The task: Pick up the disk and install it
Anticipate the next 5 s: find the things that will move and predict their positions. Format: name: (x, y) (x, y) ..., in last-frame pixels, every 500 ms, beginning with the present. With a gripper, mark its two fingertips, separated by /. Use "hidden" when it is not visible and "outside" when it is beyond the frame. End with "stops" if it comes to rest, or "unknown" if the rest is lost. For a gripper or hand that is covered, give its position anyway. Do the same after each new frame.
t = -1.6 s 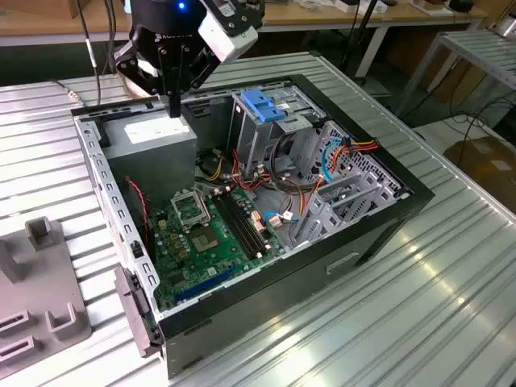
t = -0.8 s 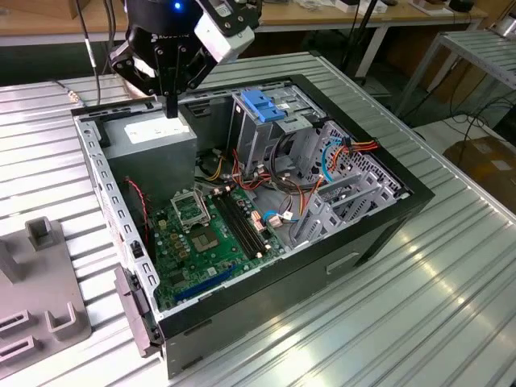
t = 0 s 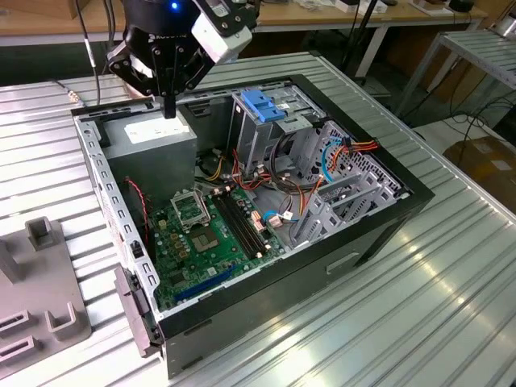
gripper: (168, 116)/(168, 116) (167, 116)/(167, 116) (166, 116)/(166, 116) (164, 116)/(164, 117) (163, 117)/(163, 117) (162, 117)/(162, 117) (160, 117)/(160, 117) (159, 118)/(159, 118) (157, 118)/(157, 118) stops

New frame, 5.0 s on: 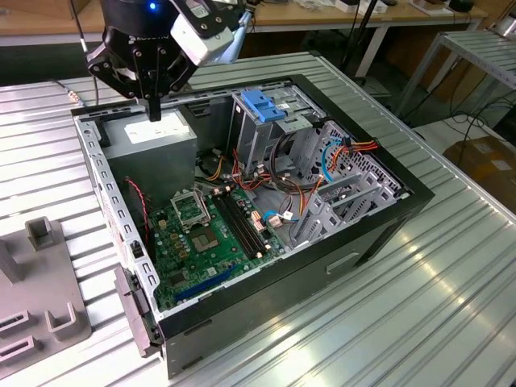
gripper: (154, 118)/(154, 119) (152, 119)/(152, 119) (150, 119)/(150, 119) (149, 120)/(149, 120) (147, 120)/(147, 120) (146, 120)/(145, 120) (144, 121)/(143, 121) (141, 121)/(141, 121) (140, 121)/(140, 121) stops

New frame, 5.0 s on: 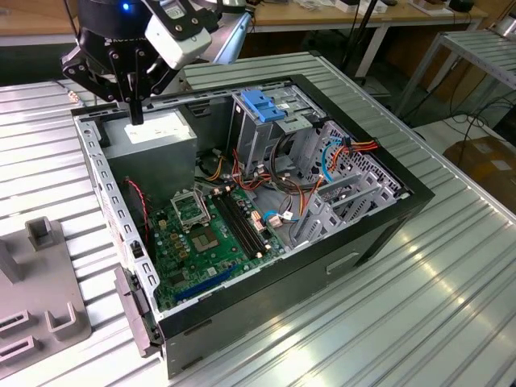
gripper: (136, 122)/(136, 122) (135, 122)/(134, 122) (132, 123)/(132, 123) (130, 123)/(130, 123) (127, 124)/(127, 124) (126, 124)/(125, 124) (123, 125)/(123, 125) (121, 125)/(121, 125) (119, 126)/(119, 126) (117, 126)/(116, 126) (114, 127)/(114, 127)

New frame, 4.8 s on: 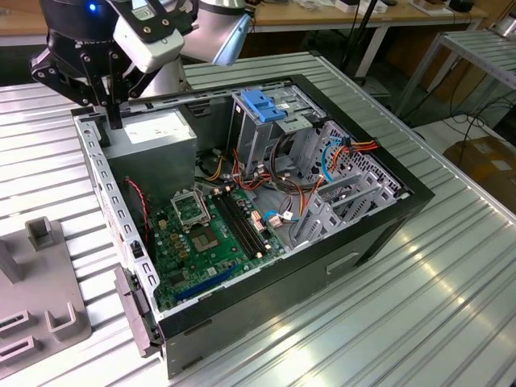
gripper: (115, 126)/(115, 126) (112, 127)/(112, 127) (110, 127)/(110, 127) (105, 129)/(105, 129) (100, 130)/(100, 130) (95, 130)/(95, 131) (89, 132)/(89, 132) (82, 133)/(82, 133) (75, 135)/(75, 135) (69, 136)/(69, 136) (59, 138)/(59, 138)

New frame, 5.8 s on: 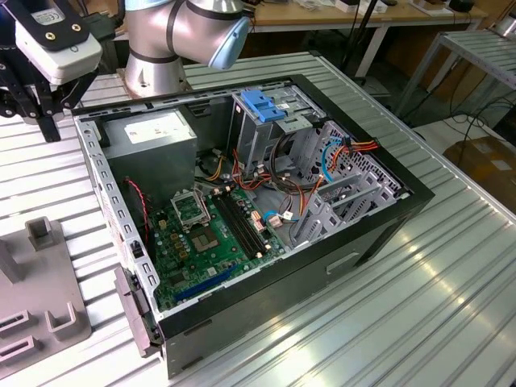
gripper: (53, 139)/(53, 139) (52, 139)/(52, 139) (51, 140)/(51, 140) (49, 140)/(49, 140) (46, 141)/(46, 141) (39, 142)/(39, 142) (24, 145)/(24, 145) (9, 148)/(9, 148) outside outside outside

